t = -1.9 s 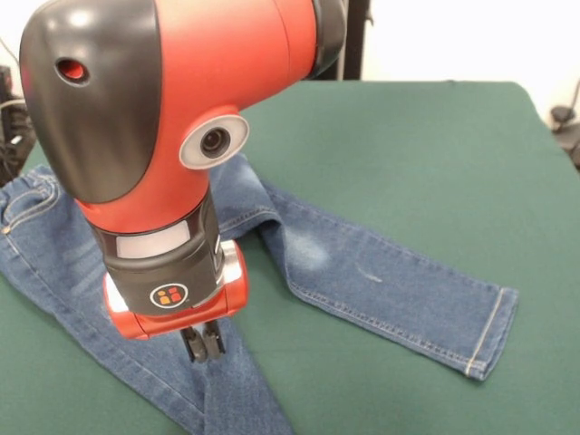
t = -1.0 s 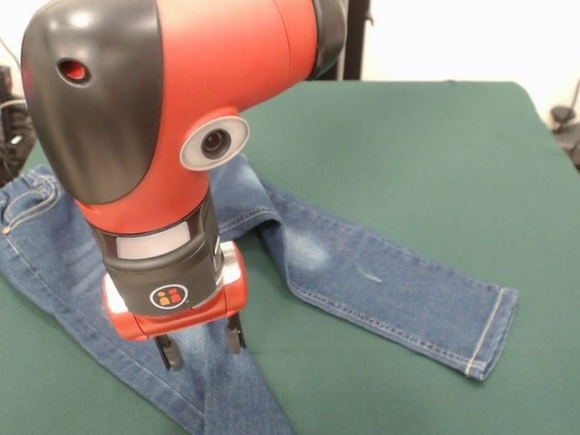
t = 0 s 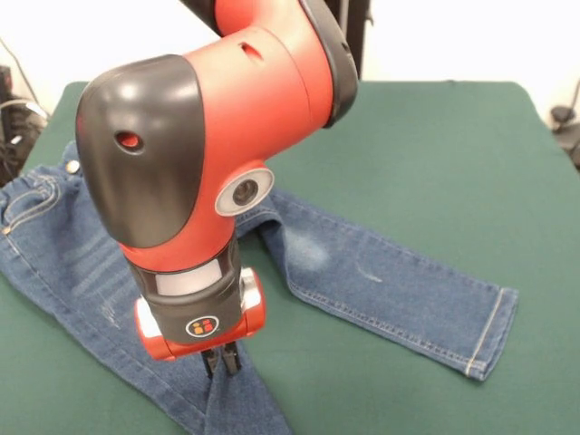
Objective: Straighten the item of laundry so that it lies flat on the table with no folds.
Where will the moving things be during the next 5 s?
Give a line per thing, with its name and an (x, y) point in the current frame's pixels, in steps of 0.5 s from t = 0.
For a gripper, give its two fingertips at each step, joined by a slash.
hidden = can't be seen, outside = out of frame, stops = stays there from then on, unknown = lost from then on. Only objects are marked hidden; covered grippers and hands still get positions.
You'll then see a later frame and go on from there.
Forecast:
gripper: (220, 370)/(220, 370) (221, 370)/(221, 370) (222, 369)/(222, 369) (239, 364)/(239, 364) (242, 364)/(242, 364) (197, 370)/(231, 361) (177, 371)/(219, 361) (178, 373)/(220, 363) (179, 373)/(221, 362) (182, 373)/(224, 362) (185, 372)/(227, 361)

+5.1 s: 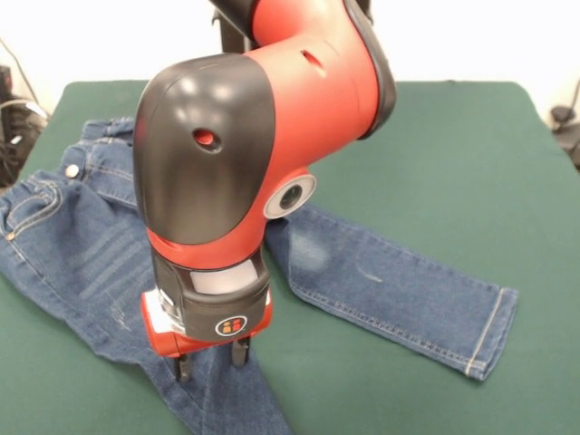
gripper: (186, 372)/(228, 361) (197, 371)/(238, 360) (201, 378)/(242, 366) (203, 376)/(244, 364) (216, 370)/(245, 362) (232, 364)/(232, 364) (230, 359)/(230, 359) (247, 348)/(247, 348) (228, 353)/(235, 352) (192, 357)/(235, 346) (196, 359)/(238, 348)

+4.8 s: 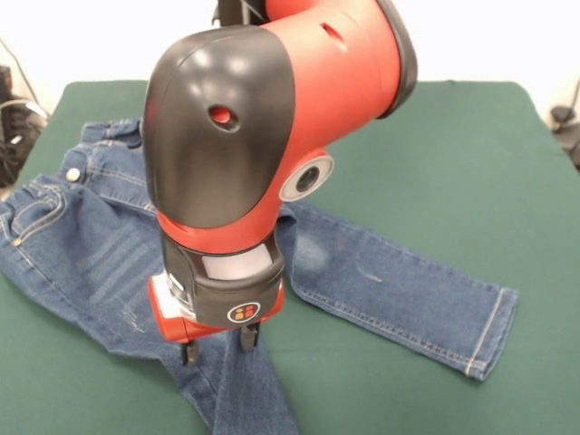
gripper: (193, 357)/(235, 346) (207, 361)/(248, 350) (210, 361)/(250, 350) (205, 360)/(247, 349) (211, 363)/(253, 351) (217, 369)/(259, 357) (208, 368)/(250, 356) (233, 359)/(233, 359) (233, 359)/(233, 359) (255, 355)/(255, 355) (252, 355)/(254, 355)

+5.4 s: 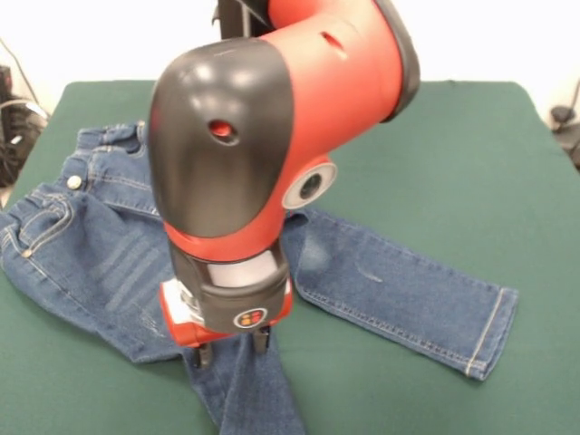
gripper: (203, 359)/(245, 348) (195, 358)/(237, 347) (194, 357)/(236, 347) (187, 356)/(230, 345) (148, 348)/(200, 339) (156, 356)/(212, 347) (210, 377)/(263, 367) (220, 405)/(266, 390) (238, 429)/(277, 406) outside/(290, 413) outside/(303, 411)

